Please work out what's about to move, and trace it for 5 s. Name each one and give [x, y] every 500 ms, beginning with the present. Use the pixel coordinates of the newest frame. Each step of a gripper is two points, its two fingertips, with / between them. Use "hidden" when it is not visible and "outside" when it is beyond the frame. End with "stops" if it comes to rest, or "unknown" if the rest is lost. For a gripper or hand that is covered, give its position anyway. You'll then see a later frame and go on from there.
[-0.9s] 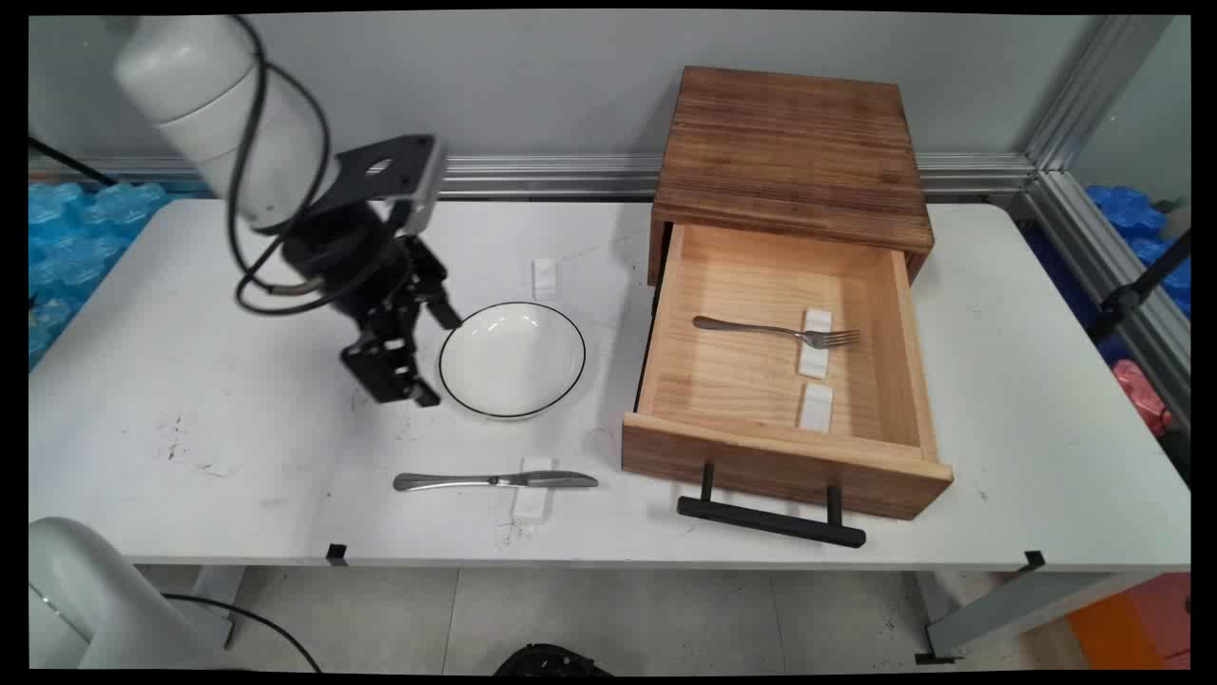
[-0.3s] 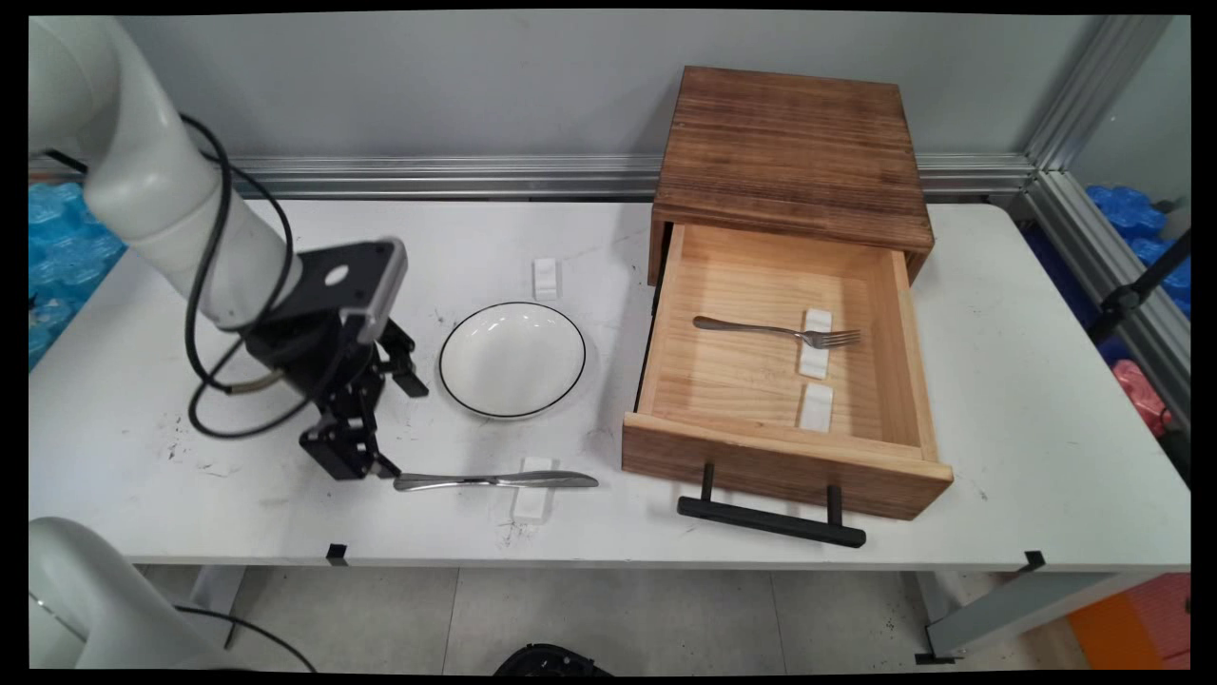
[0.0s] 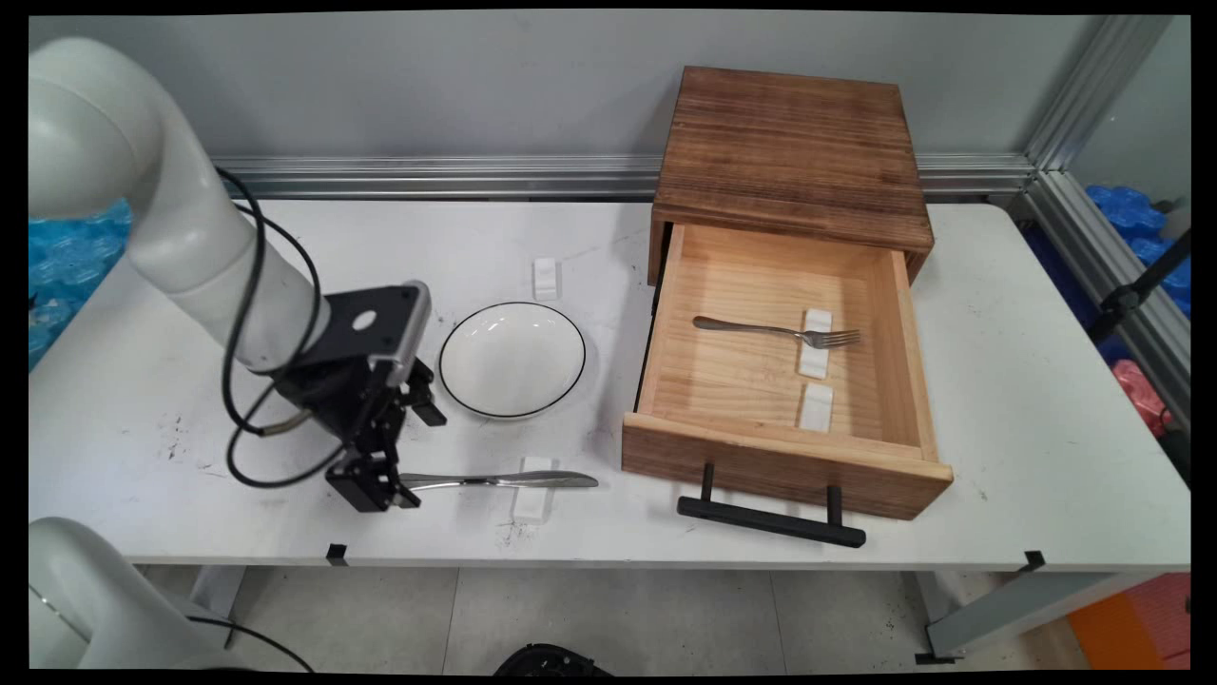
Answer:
silver table knife: [496, 479] [496, 479] [496, 479] [496, 479] [496, 479] [489, 476] [475, 451] [472, 390] [499, 333] [614, 299] [727, 306]
black robot gripper: [415, 504]/[439, 422] [445, 518]/[465, 438] [467, 521]/[483, 443] [473, 518]/[486, 443] [479, 497]/[484, 469] [474, 484]/[478, 472] [459, 460]/[463, 447] [454, 401]/[458, 388] [478, 345]/[482, 331] [587, 310]/[590, 297] [696, 316]/[698, 303]

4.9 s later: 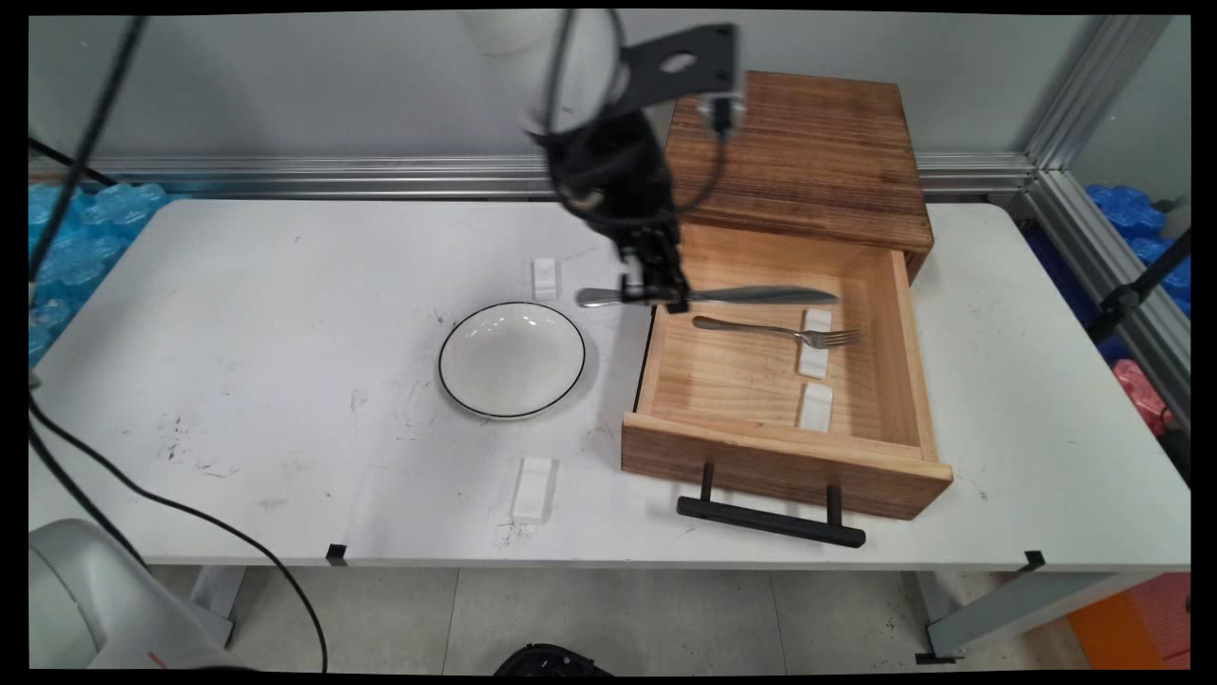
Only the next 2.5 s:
silver table knife: [707, 295] [781, 336] [797, 379] [798, 397] [790, 404] [782, 411]
black robot gripper: [677, 306]/[679, 293] [750, 342]/[752, 329] [770, 382]/[772, 369] [770, 400]/[772, 387] [767, 409]/[769, 394] [764, 417]/[766, 400]

